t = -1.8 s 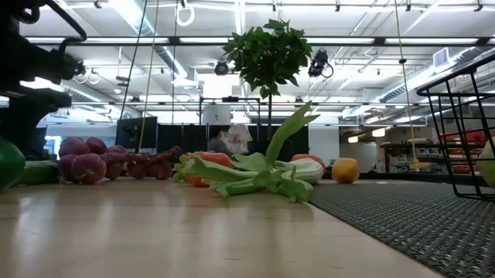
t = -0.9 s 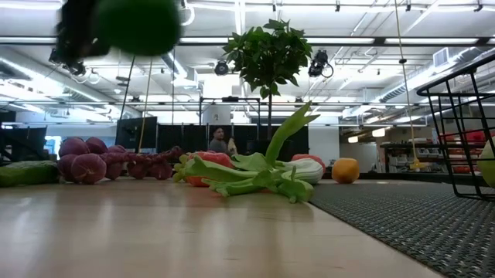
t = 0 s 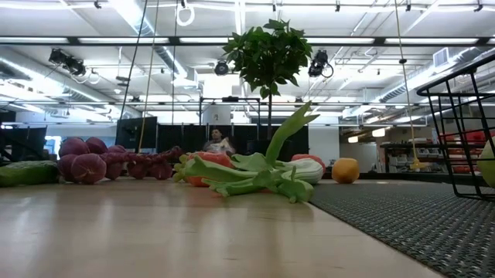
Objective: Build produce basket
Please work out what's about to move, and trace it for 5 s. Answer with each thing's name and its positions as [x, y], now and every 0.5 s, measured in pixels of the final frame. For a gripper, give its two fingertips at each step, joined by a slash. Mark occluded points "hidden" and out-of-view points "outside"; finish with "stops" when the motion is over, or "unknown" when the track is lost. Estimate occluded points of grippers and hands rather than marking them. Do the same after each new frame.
robot's left gripper: outside outside outside outside outside outside outside outside outside [196, 34]/[208, 2] [187, 83]/[201, 65]

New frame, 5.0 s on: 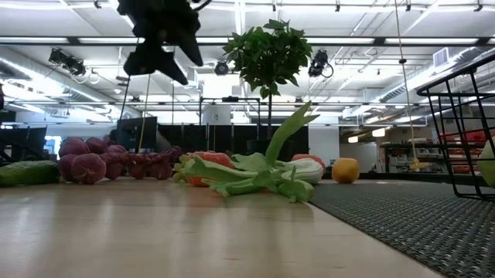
robot's left gripper: [187, 83]/[201, 65] [225, 65]/[236, 43] [201, 121]/[217, 106] [222, 117]/[234, 110] [208, 139]/[217, 138] [202, 138]/[211, 138] [206, 153]/[211, 154] [211, 166]/[217, 169] [208, 152]/[213, 153] [202, 127]/[206, 124] [219, 53]/[223, 46]

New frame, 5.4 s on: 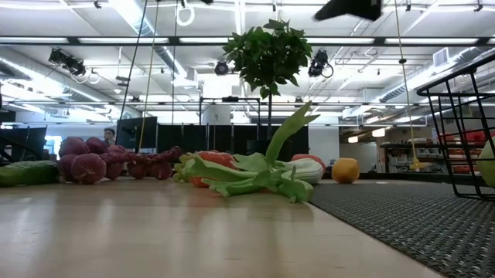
small orange pumpkin: [212, 169] [212, 169] [211, 169] [210, 169] [210, 162] [225, 114] [294, 20] [457, 3] hidden hidden hidden
robot's left gripper: [212, 6]/outside outside outside outside outside outside outside outside outside outside [279, 74]/[305, 46]
robot's right gripper: outside/[315, 21] [229, 39]/[247, 70] [208, 119]/[231, 133] [198, 149]/[222, 155] [193, 166]/[219, 170] [205, 116]/[225, 128] outside/[291, 31] outside outside outside outside

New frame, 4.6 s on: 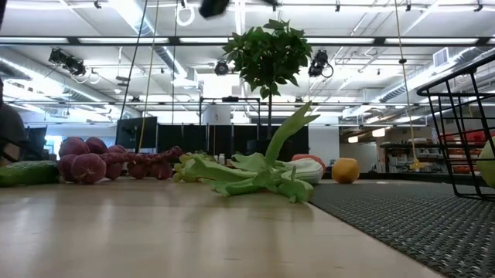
celery bunch: [259, 171] [259, 171] [259, 171] [257, 171] [252, 170] [248, 169] [246, 171] [247, 172] [247, 172] [248, 172] [254, 154]
black wire basket: [466, 130] [466, 130] [466, 130] [464, 129] [460, 128] [457, 128] stops
dark woven placemat: [424, 215] [424, 215] [424, 215] [422, 215] [418, 215] [414, 215] stops
robot's left gripper: [278, 4]/outside [278, 86]/[307, 59] [284, 139]/[317, 123] [277, 168]/[309, 162] [284, 190]/[318, 188] [286, 183]/[314, 191] [306, 125]/[317, 125] [292, 130]/[307, 128] [288, 166]/[324, 156] [283, 193]/[312, 197] [296, 187]/[310, 187]

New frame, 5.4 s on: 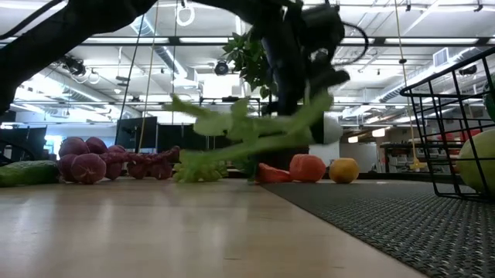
celery bunch: [261, 130] [269, 28] hidden hidden hidden [463, 12] [472, 40] [479, 46] [484, 60] [486, 74] [486, 74]
robot's left gripper: [309, 146]/[319, 144] [326, 56]/[338, 42] outside outside outside outside outside outside outside outside outside
robot's right gripper: outside outside outside outside outside outside outside outside outside/[490, 1] outside/[490, 7] outside/[491, 8]

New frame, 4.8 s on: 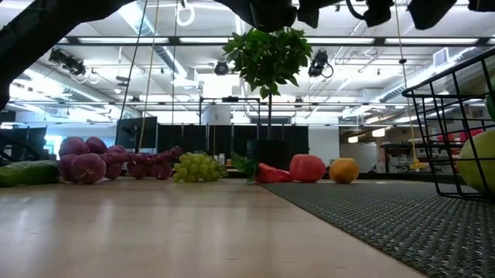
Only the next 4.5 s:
celery bunch: [486, 74] [486, 74] [486, 74] [486, 74] [486, 74] [486, 74] [486, 75] [489, 79] [492, 83] [493, 83]
black wire basket: [457, 127] [457, 127] [457, 127] [457, 127] [457, 127] [457, 127] [458, 128] [461, 129] [465, 130] [467, 130]
dark woven placemat: [412, 215] [412, 215] [412, 215] [412, 215] [412, 215] [412, 215] [413, 215] [417, 215] [422, 215] [424, 215]
robot's left gripper: outside outside outside [309, 41]/[339, 8] [287, 110]/[312, 96] [277, 177]/[301, 180] [293, 188]/[312, 194] [308, 187]/[315, 195] [329, 185]/[327, 197] [337, 187]/[330, 201]
robot's right gripper: outside/[491, 7] outside/[485, 10] outside outside outside outside outside outside outside outside

